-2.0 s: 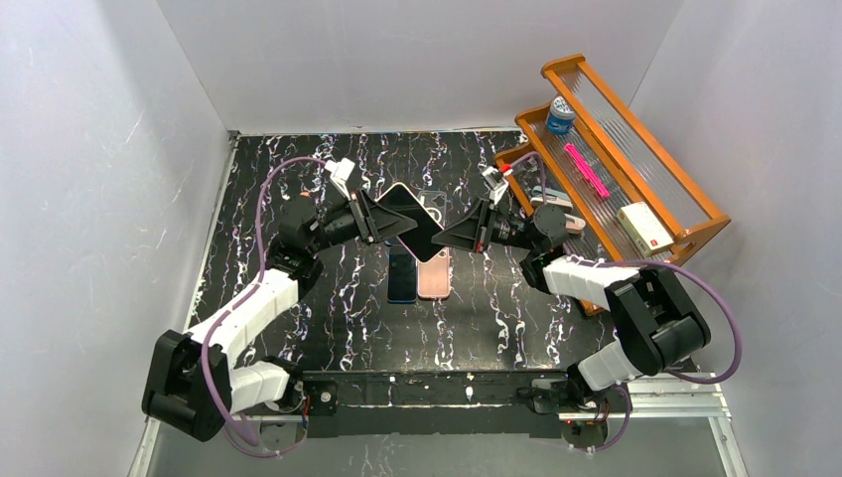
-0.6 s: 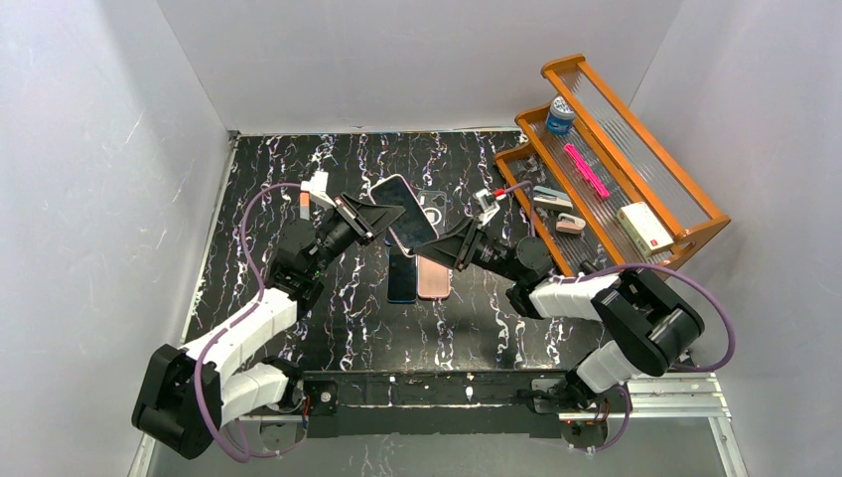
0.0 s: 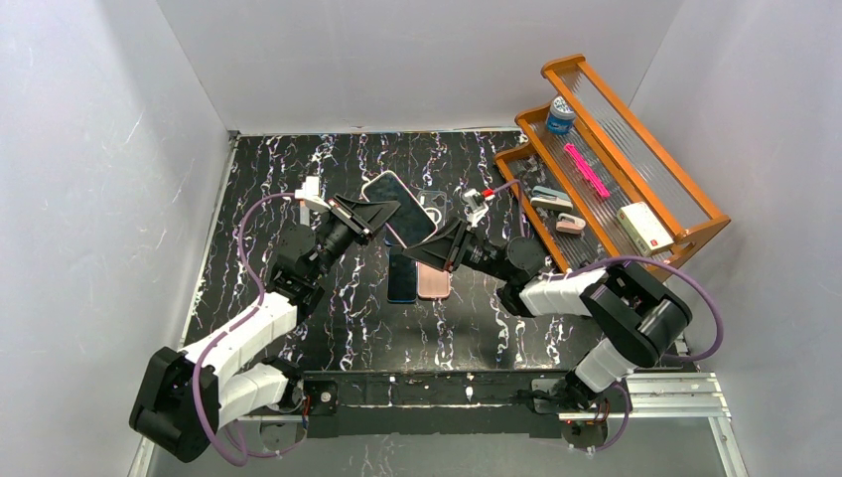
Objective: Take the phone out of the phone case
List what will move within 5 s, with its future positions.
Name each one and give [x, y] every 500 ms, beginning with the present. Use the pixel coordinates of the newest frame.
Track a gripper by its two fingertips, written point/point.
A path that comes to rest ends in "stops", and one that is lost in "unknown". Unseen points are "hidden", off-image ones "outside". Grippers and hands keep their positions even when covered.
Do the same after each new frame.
robot's right gripper: [403, 250]/[402, 248] [402, 251]/[402, 250] [399, 243]/[399, 240] [403, 252]/[404, 251] [424, 269]/[423, 253] [415, 267]/[411, 255] [409, 264]/[408, 260] [407, 261]/[406, 257] [406, 259]/[405, 254] [405, 254]/[405, 251] [407, 251]/[407, 250]

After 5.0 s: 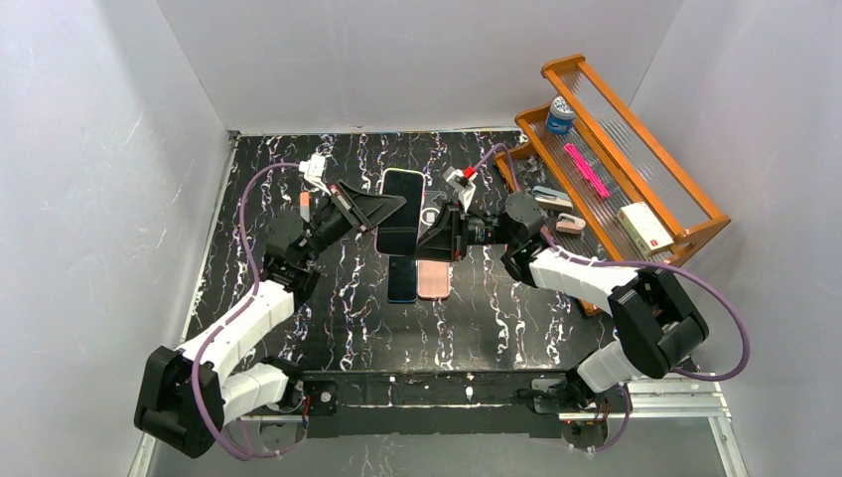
black smartphone: [400, 212] [399, 212] [406, 217] [410, 215] [418, 214] [427, 223] [428, 230] [424, 233] [421, 232] [424, 237] [422, 242]
cream phone case: [400, 212] [399, 212] [406, 217] [410, 215] [418, 214] [427, 223] [428, 230] [424, 233] [421, 232] [425, 236] [425, 240]
robot's left gripper: [407, 201]/[408, 200] [407, 202]/[408, 202] [414, 208]/[414, 208] [423, 220]/[426, 219] [408, 233]/[435, 229] [390, 220]/[428, 230] [414, 231]/[446, 257] [418, 238]/[435, 254] [416, 236]/[431, 251] [421, 244]/[423, 245] [410, 246]/[412, 247]
robot's right gripper: [408, 251]/[407, 250] [412, 249]/[411, 247] [412, 238]/[411, 235] [415, 228]/[415, 228] [422, 226]/[422, 227] [429, 234]/[430, 235] [430, 244]/[431, 245] [427, 244]/[428, 245] [424, 243]/[425, 244] [425, 244]/[425, 245] [419, 253]/[419, 254]

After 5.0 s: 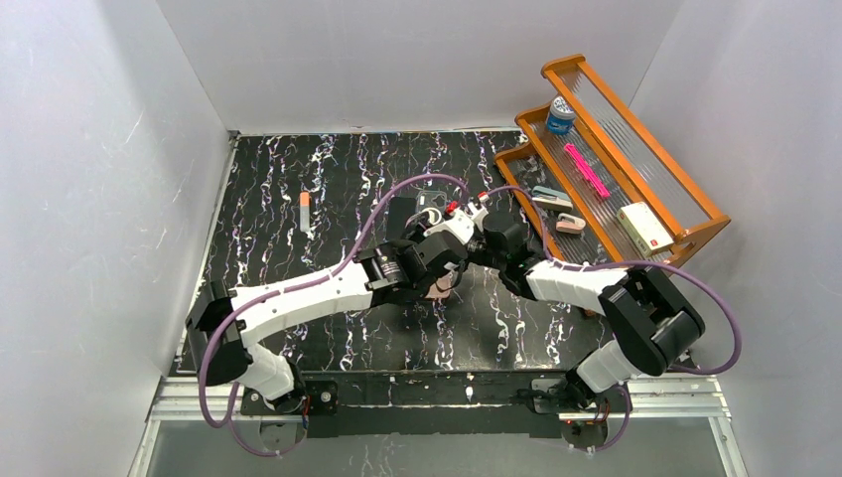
black smartphone: [422, 242] [405, 247] [381, 252] [368, 256] [362, 257] stops
cream phone case: [425, 240] [442, 224] [467, 215] [473, 225] [472, 230] [469, 234] [467, 236] stops
robot's left gripper: [409, 245]/[411, 247] [393, 242]/[396, 244] [362, 253]/[364, 254] [362, 260]/[364, 262] [361, 265]/[368, 275] [355, 258]/[375, 280] [317, 232]/[357, 240] [295, 221]/[340, 219] [255, 225]/[303, 215] [196, 240]/[245, 220] [198, 249]/[244, 227]
robot's right gripper: [418, 253]/[419, 254] [437, 238]/[438, 239] [472, 227]/[473, 228] [476, 239]/[477, 240] [474, 242]/[475, 243] [473, 245]/[474, 245] [471, 248]/[472, 249] [461, 242]/[475, 249] [482, 239]/[510, 247] [553, 202]/[591, 208] [574, 216]/[615, 223]

